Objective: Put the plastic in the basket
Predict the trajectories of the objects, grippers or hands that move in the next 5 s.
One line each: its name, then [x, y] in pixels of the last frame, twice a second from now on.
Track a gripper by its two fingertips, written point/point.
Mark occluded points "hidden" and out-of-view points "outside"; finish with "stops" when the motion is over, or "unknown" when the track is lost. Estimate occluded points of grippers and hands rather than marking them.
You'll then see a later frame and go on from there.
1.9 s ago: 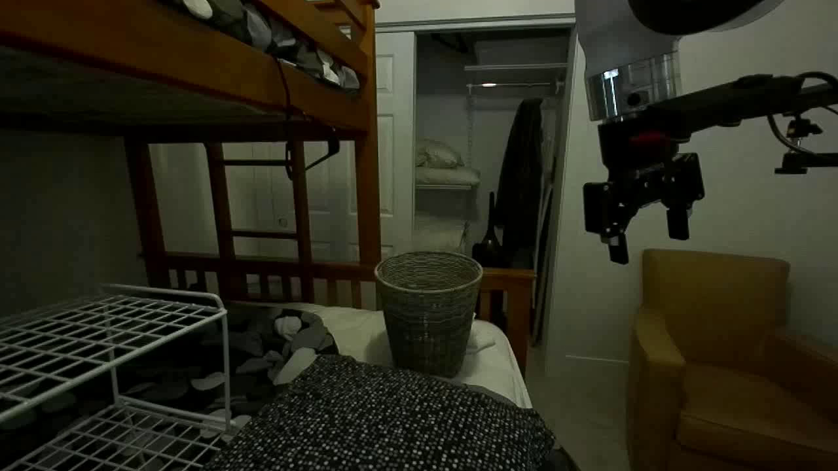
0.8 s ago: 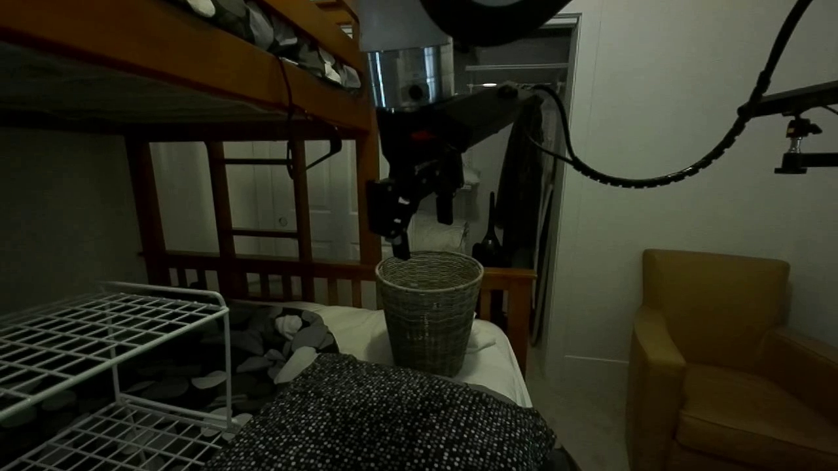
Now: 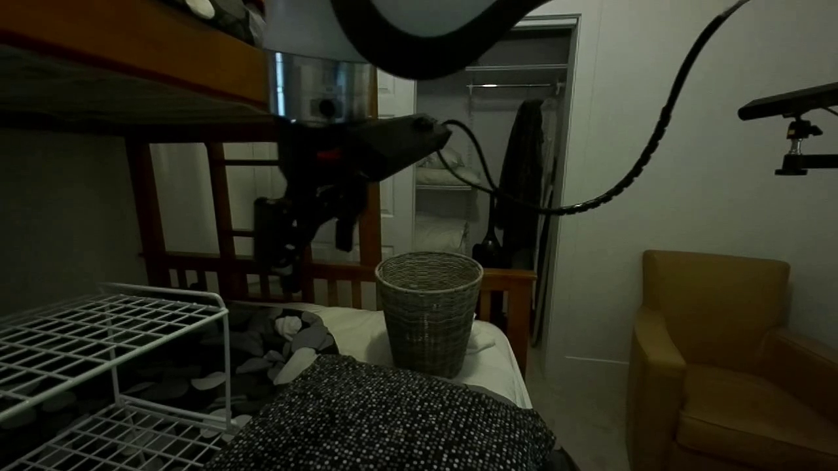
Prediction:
gripper: [343, 248]/[296, 285] [202, 288]/[130, 346] [188, 287]/[113, 347] outside outside outside outside outside outside outside outside

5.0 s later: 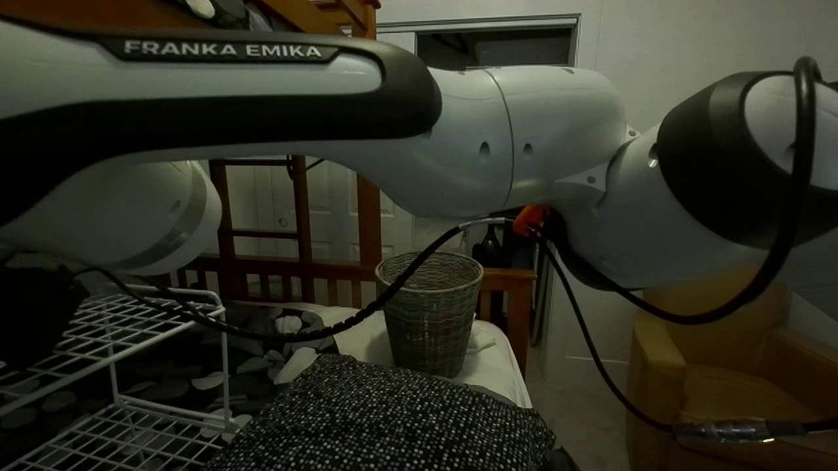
clear crumpled plastic: hidden hidden hidden hidden hidden [47, 270] hidden [262, 273] [348, 255] [424, 235] [460, 219]
gripper: outside outside outside outside outside [45, 265]/[44, 266] [197, 262]/[196, 262] [263, 269]/[262, 269] [366, 250]/[365, 250] [433, 251]/[432, 250] [483, 229]/[482, 228]

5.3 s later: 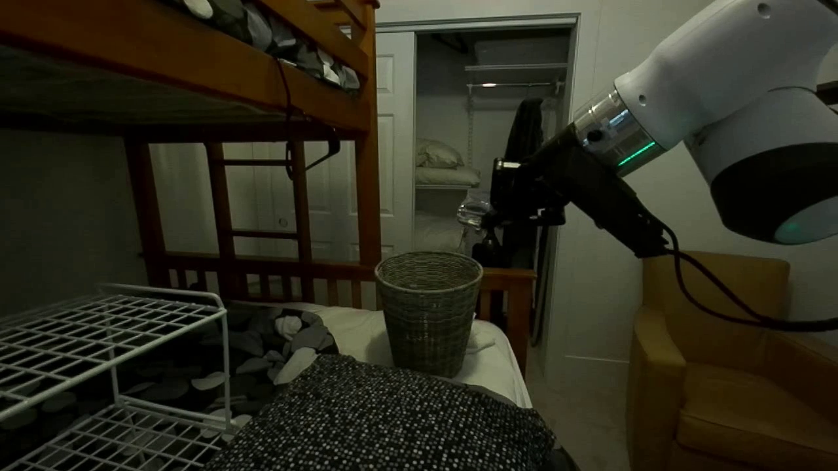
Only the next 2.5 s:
clear crumpled plastic: [475, 211] [479, 184] [452, 162] [442, 170] [447, 180] hidden
gripper: [484, 224]/[484, 223] [489, 189]/[489, 189] [463, 168]/[462, 167] [443, 179]/[442, 179] [434, 182]/[433, 181] [437, 192]/[419, 179]

